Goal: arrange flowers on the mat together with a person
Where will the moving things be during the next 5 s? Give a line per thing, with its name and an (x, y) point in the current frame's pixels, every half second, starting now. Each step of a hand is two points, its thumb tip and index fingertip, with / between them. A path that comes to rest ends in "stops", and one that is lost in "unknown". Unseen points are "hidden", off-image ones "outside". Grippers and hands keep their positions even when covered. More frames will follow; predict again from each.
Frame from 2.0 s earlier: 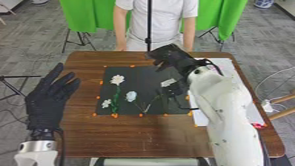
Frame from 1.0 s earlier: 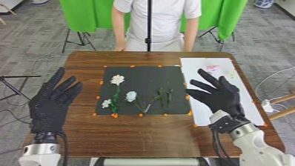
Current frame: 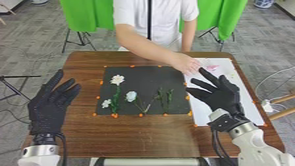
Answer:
small purple flower: (198, 77) (198, 77) (161, 89) (146, 94) stops
left robot hand: (44, 85)/(61, 70) (45, 84)/(63, 70) (46, 84)/(64, 70) (48, 83)/(65, 69) (49, 82)/(66, 68) (51, 81)/(68, 66) (53, 78)/(71, 64) (55, 77)/(73, 63) (58, 77)/(76, 62) stops
right robot hand: (221, 76)/(200, 69) (220, 76)/(198, 69) (220, 76)/(198, 69) (219, 76)/(198, 71) (221, 76)/(204, 73) (235, 67)/(228, 67) (237, 71)/(231, 67) (236, 75)/(231, 71) (233, 77)/(228, 78) (233, 78)/(229, 82) (230, 76)/(226, 79)
human hand on the left: (194, 71)/(201, 69) (197, 76)/(203, 76) (160, 87)/(164, 89) (138, 69)/(141, 72) (128, 41)/(129, 44) (128, 52)/(124, 56) stops

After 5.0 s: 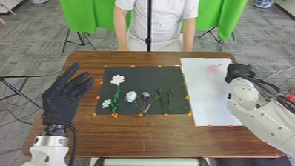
pale yellow flower bud: hidden hidden (159, 81) (167, 85) stops
pink flower: (212, 68) hidden (212, 68) (212, 68) (212, 68) (212, 68) (212, 68) (211, 69) (201, 75) (191, 81) (183, 88)
left robot hand: (58, 77)/(77, 63) (54, 77)/(72, 62) (54, 77)/(73, 61) (56, 77)/(75, 63) (55, 78)/(75, 64) (54, 80)/(73, 66) (45, 82)/(65, 67) (35, 83)/(56, 67) (39, 84)/(59, 68) (44, 86)/(62, 70) (48, 87)/(65, 71)
right robot hand: (230, 76)/(226, 79) (207, 66)/(203, 67) (163, 79)/(160, 81) (171, 83)/(168, 85) (170, 84)/(166, 86) (177, 83)/(169, 78) (194, 85)/(180, 79) (209, 88)/(193, 87) (210, 87)/(192, 84) (211, 85)/(192, 81) (211, 84)/(191, 78)
human hand on the left: (128, 52)/(124, 56) (128, 52)/(124, 56) (128, 52)/(124, 56) (128, 52)/(124, 56) (128, 52)/(124, 56) (128, 52)/(124, 56) (138, 49)/(135, 54) (153, 48)/(151, 54) (167, 61)/(165, 66) (181, 74)/(178, 78) (186, 86)/(183, 90)

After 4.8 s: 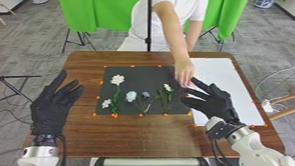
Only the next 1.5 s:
pink flower: (186, 84) (178, 94) stops
human hand on the left: (189, 82)/(187, 86) (182, 92)/(178, 96) (192, 49)/(190, 54) (129, 45)/(126, 51)

